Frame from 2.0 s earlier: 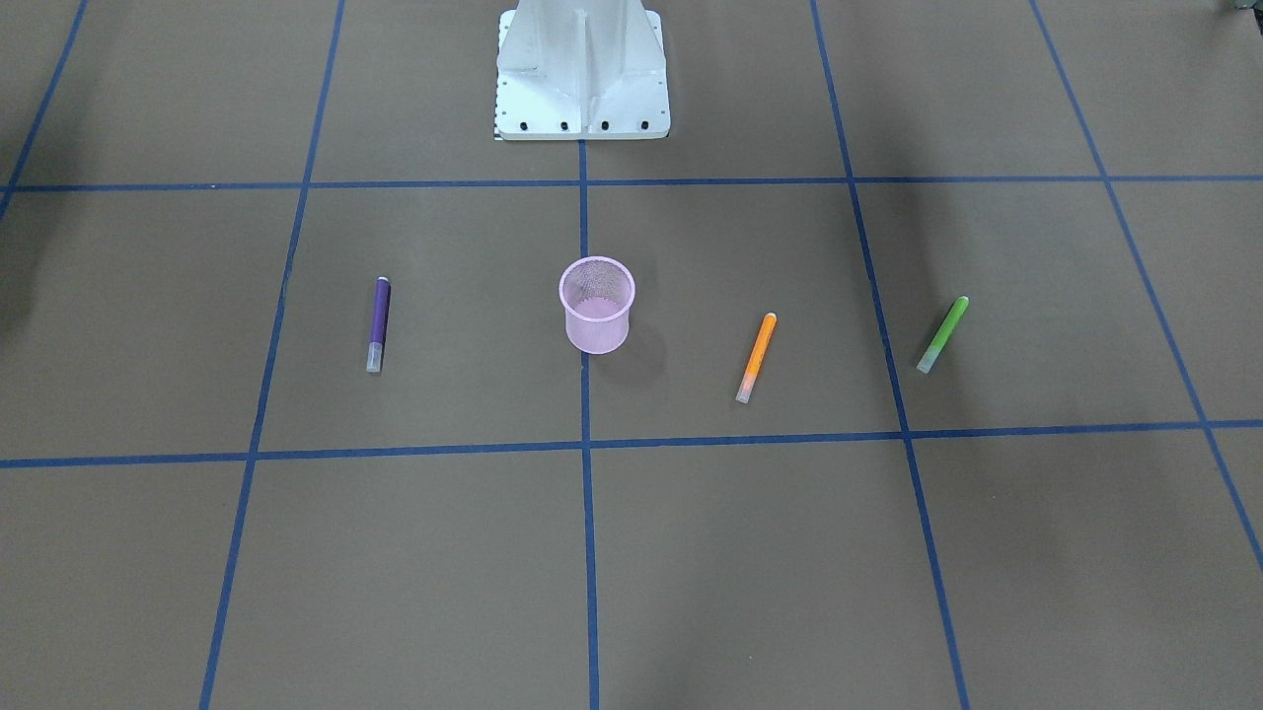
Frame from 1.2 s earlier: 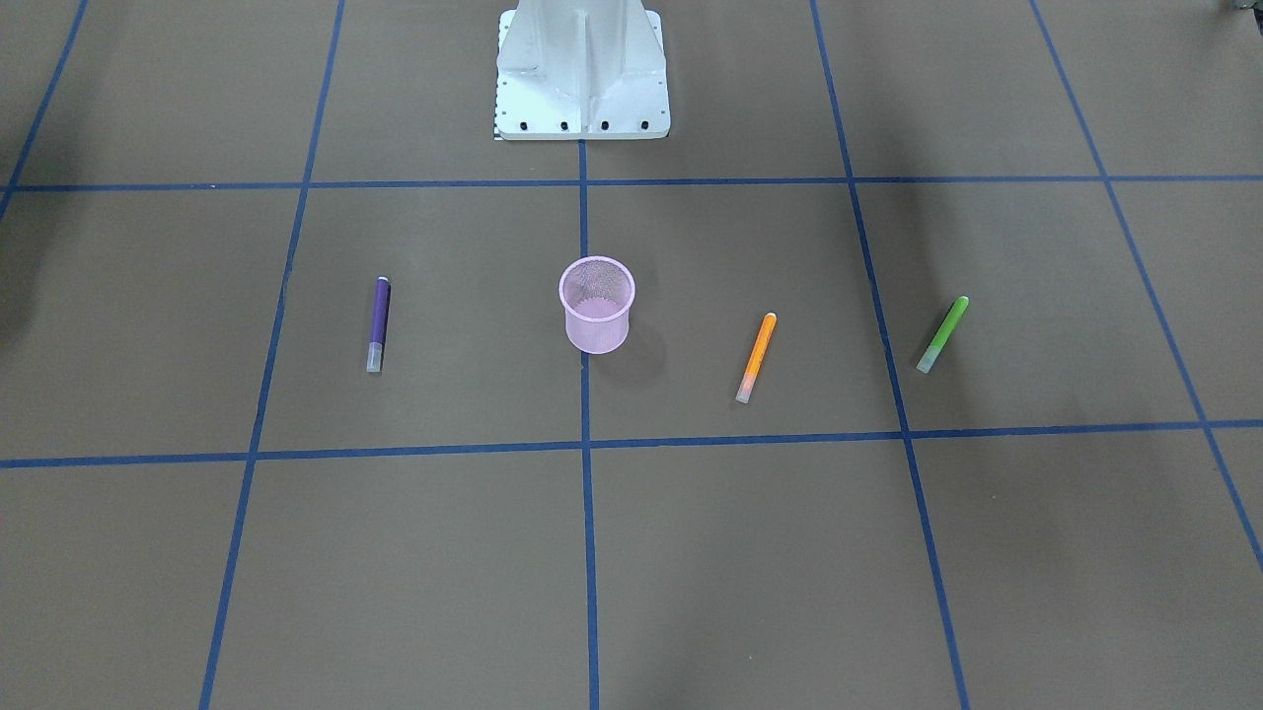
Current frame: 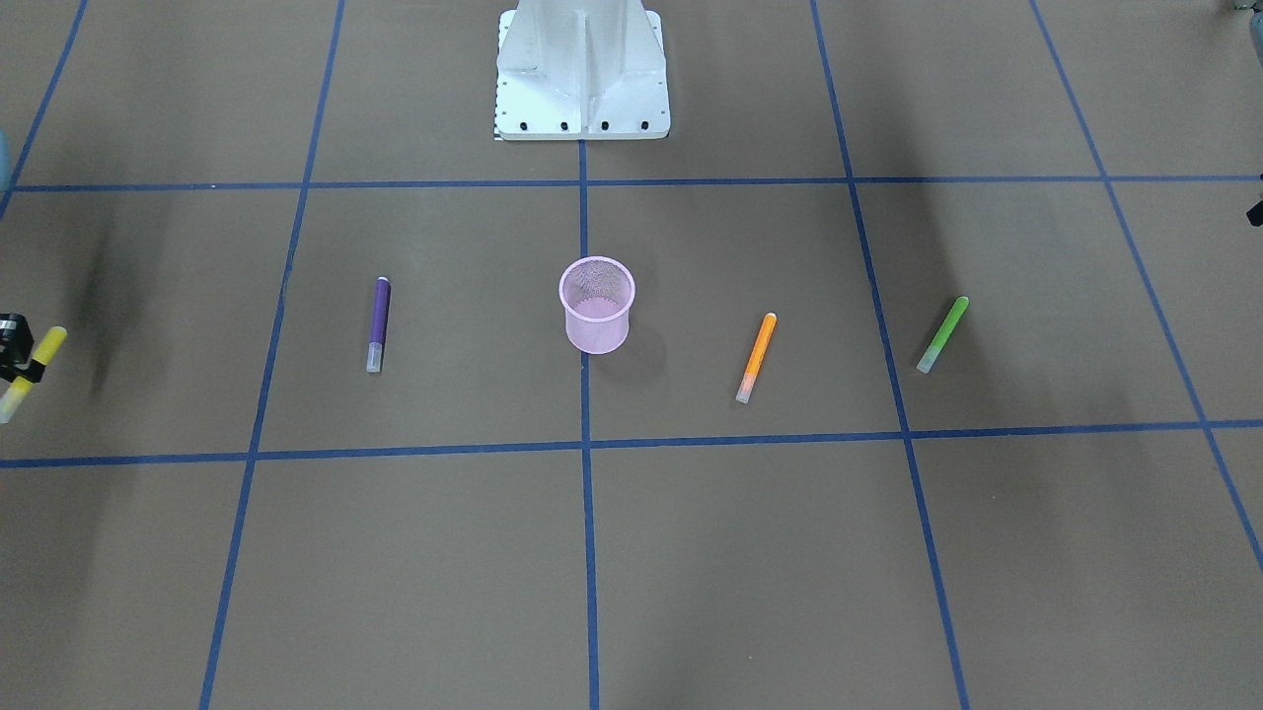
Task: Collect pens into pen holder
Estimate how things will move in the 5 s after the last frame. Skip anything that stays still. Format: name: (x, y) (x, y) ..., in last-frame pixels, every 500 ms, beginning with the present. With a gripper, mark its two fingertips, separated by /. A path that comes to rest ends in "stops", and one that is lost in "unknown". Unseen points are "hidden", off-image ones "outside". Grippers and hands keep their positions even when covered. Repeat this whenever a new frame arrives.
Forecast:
yellow pen: (32, 375) (217, 359) (394, 343) (511, 324) (556, 302) (584, 304) stops
robot's left gripper: outside/(1253, 224) (1244, 268)/(1177, 245) (1199, 292)/(1130, 269) (1167, 308)/(1097, 285) (1158, 316)/(1087, 294) (1103, 324)/(1036, 301) (1035, 335)/(970, 309) (972, 329)/(914, 299) (974, 343)/(923, 308) (957, 367)/(914, 336) (946, 358)/(933, 349)
robot's right gripper: (35, 375)/(22, 377) (249, 376)/(237, 376) (410, 346)/(397, 346) (523, 328)/(510, 328) (573, 301)/(560, 302) (582, 297)/(568, 298) (598, 280)/(536, 287) (500, 301)/(439, 305) (426, 316)/(364, 319) (388, 325)/(327, 326) (387, 325)/(323, 326)

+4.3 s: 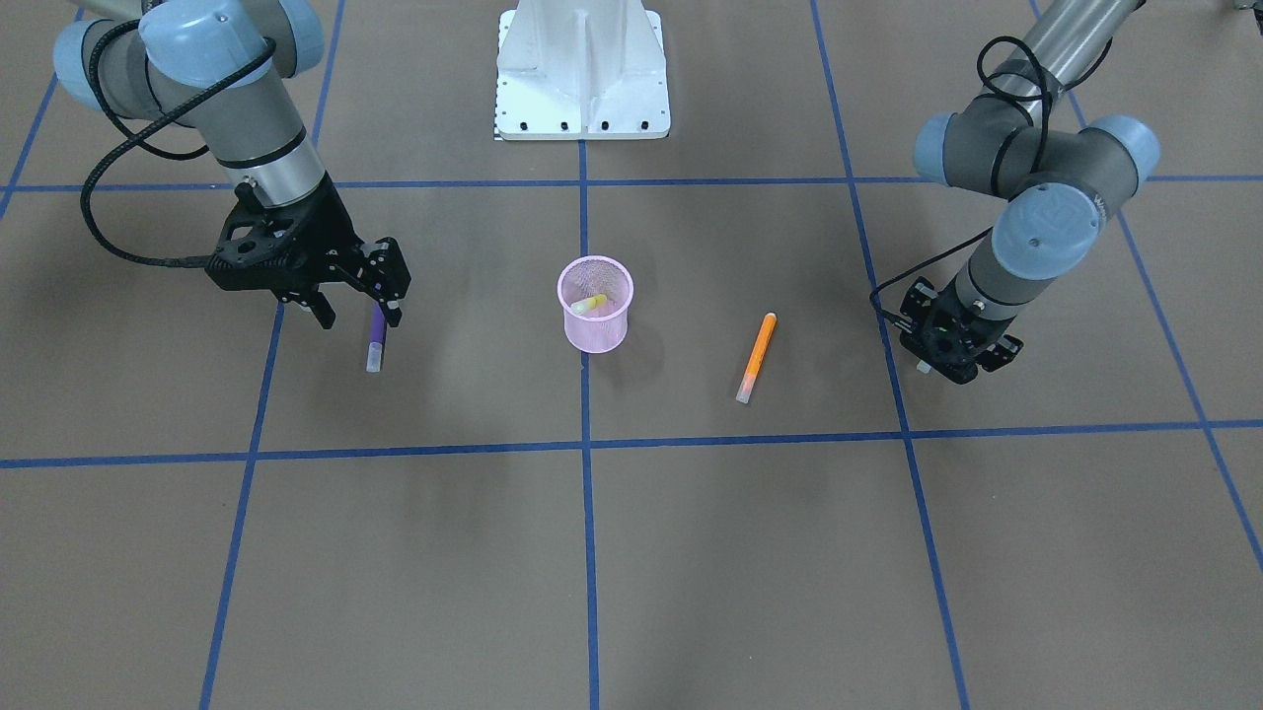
green pen: (943, 333) (945, 337) (897, 332) (844, 326) (752, 307) (622, 276) (578, 275) (584, 289) (589, 298) stops
robot's left gripper: (961, 362)/(915, 330) (950, 363)/(924, 344) (940, 350)/(931, 344) (879, 345)/(868, 339) (736, 305)/(724, 298) (592, 271)/(581, 264) (565, 276)/(555, 269) (576, 295)/(565, 289) (581, 299)/(554, 283) (649, 308)/(574, 278) (788, 358)/(704, 339)
robot's right gripper: (397, 323)/(336, 325) (385, 326)/(323, 327) (388, 321)/(324, 323) (365, 327)/(302, 328) (324, 339)/(260, 339) (313, 342)/(250, 342) (312, 345)/(249, 344) (312, 349)/(249, 347) (312, 352)/(249, 350) (350, 342)/(288, 340) (398, 315)/(346, 316)

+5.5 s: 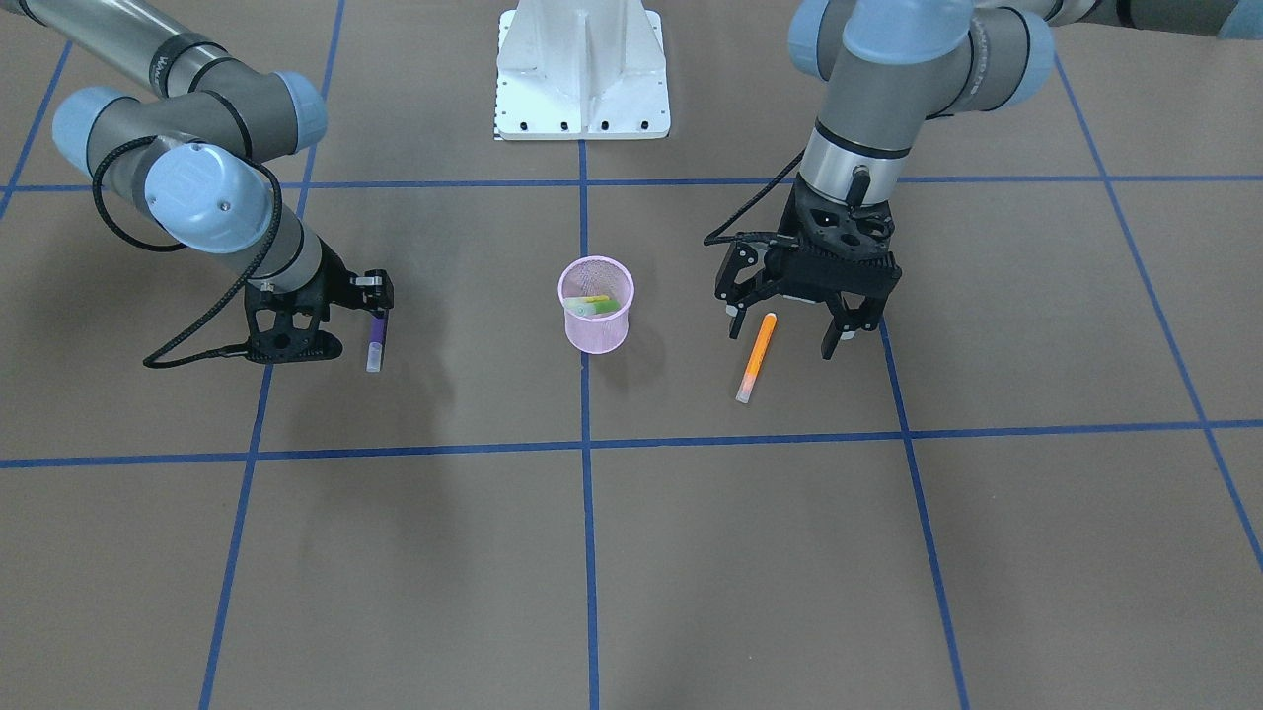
purple pen: (379, 323) (379, 323) (379, 323) (379, 323) (380, 324) (384, 325) (440, 318) (501, 310) (562, 302) (574, 301) (584, 300)
robot's left gripper: (821, 354)/(737, 335) (817, 347)/(733, 327) (816, 347)/(732, 328) (813, 346)/(730, 329) (812, 344)/(729, 327) (812, 343)/(728, 326) (813, 336)/(729, 316) (847, 309)/(765, 290) (859, 306)/(778, 287) (860, 308)/(779, 290) (859, 315)/(779, 299)
robot's right gripper: (381, 312)/(331, 315) (394, 326)/(348, 329) (396, 324)/(351, 328) (390, 326)/(360, 328) (389, 327)/(362, 328) (389, 328)/(377, 329) (461, 328)/(449, 328) (540, 316)/(526, 316) (572, 307)/(559, 308) (585, 295)/(573, 295) (591, 289)/(557, 290)

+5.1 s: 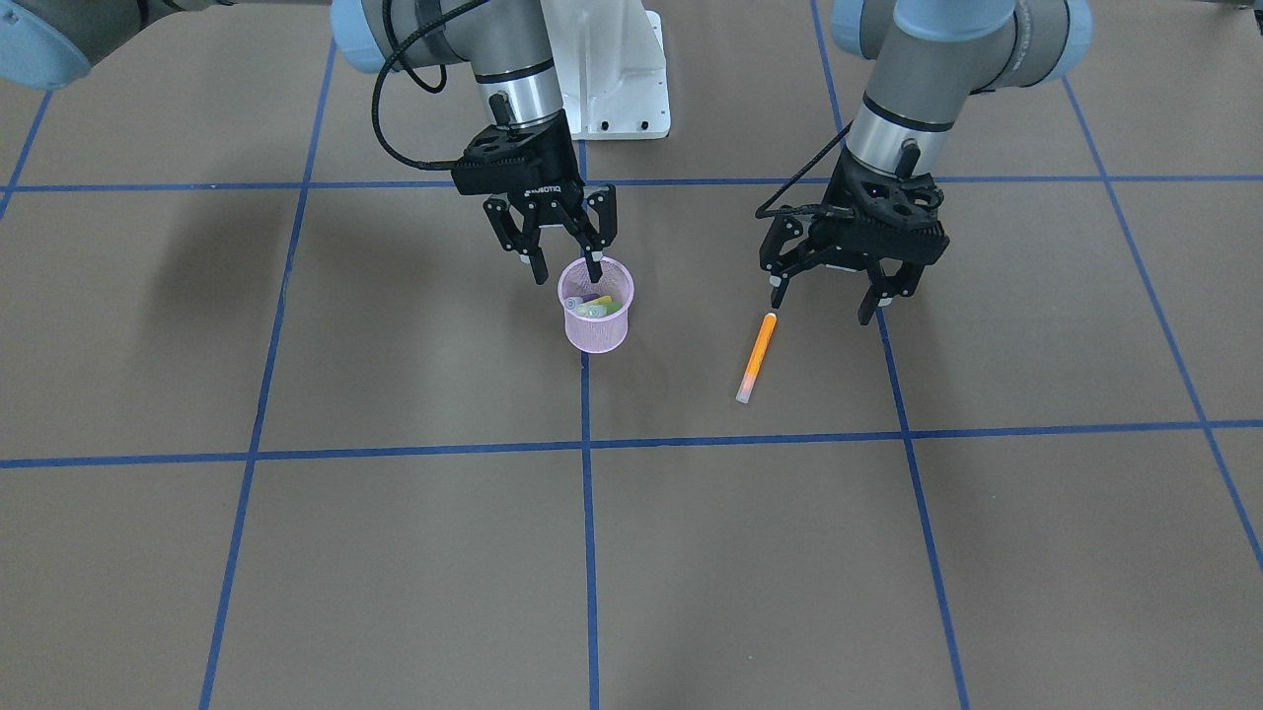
orange pen: (756, 357) (756, 357) (756, 357) (756, 357) (756, 357) (756, 357) (756, 357) (756, 357) (763, 359) (749, 352) (694, 332)
robot's left gripper: (858, 320)/(778, 304) (836, 383)/(761, 366) (827, 411)/(762, 387) (815, 382)/(758, 352) (796, 363)/(734, 331) (788, 361)/(729, 333) (782, 364)/(732, 341) (772, 364)/(737, 348) (763, 364)/(752, 358) (756, 367)/(744, 362) (697, 353)/(684, 347)
robot's right gripper: (592, 285)/(549, 286) (491, 322)/(416, 321) (306, 368)/(225, 373) (189, 371)/(107, 376) (136, 372)/(54, 374) (124, 374)/(42, 376) stops

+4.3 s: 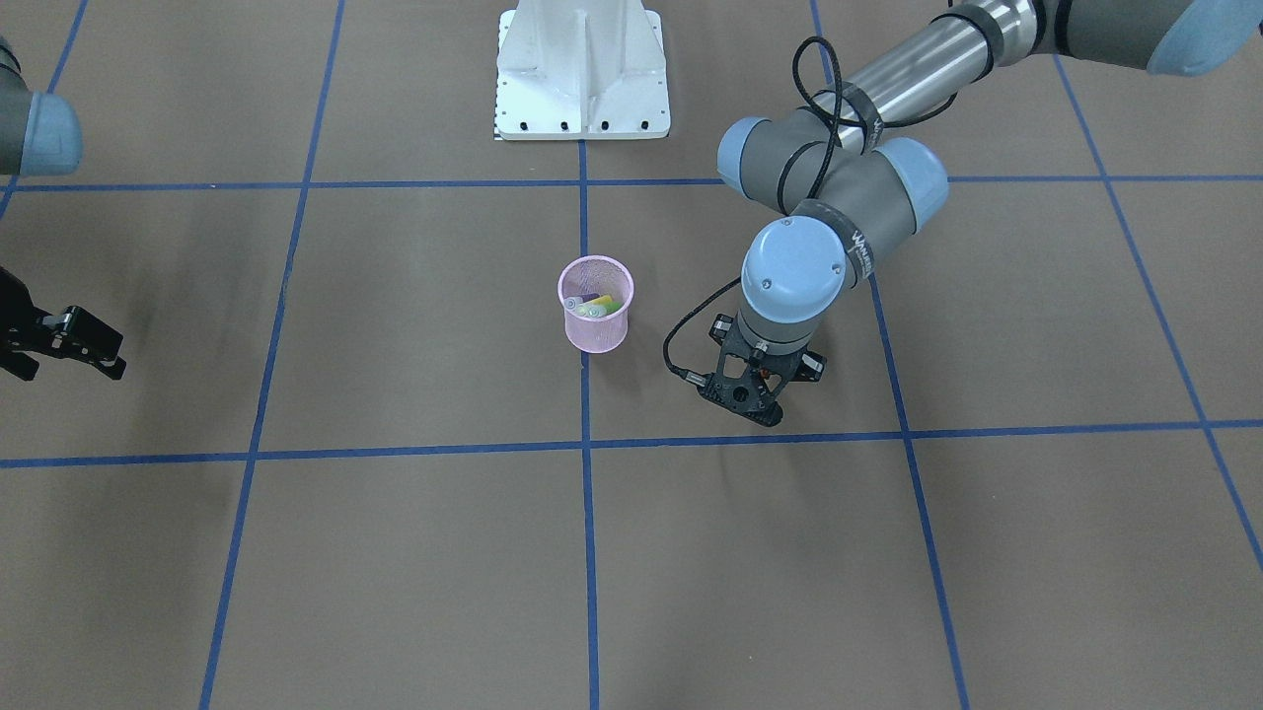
orange pen: (772, 361) (717, 340) (662, 319) (609, 299) (601, 293) (593, 287) stops
robot's left gripper: (765, 370)/(754, 364) (725, 365)/(712, 359) (662, 330)/(648, 324) (614, 308)/(601, 301) (592, 290)/(580, 283) (617, 291)/(583, 273) (691, 274)/(624, 238) (862, 302)/(791, 269) (1112, 321)/(1031, 300) (1252, 301)/(1169, 296) (1255, 274)/(1184, 271)
robot's right gripper: (119, 373)/(38, 374) (115, 373)/(34, 373) (114, 373)/(32, 373) (114, 373)/(33, 374) (113, 378)/(32, 377) (112, 381)/(32, 380) (108, 382)/(27, 380) (25, 396)/outside outside outside outside

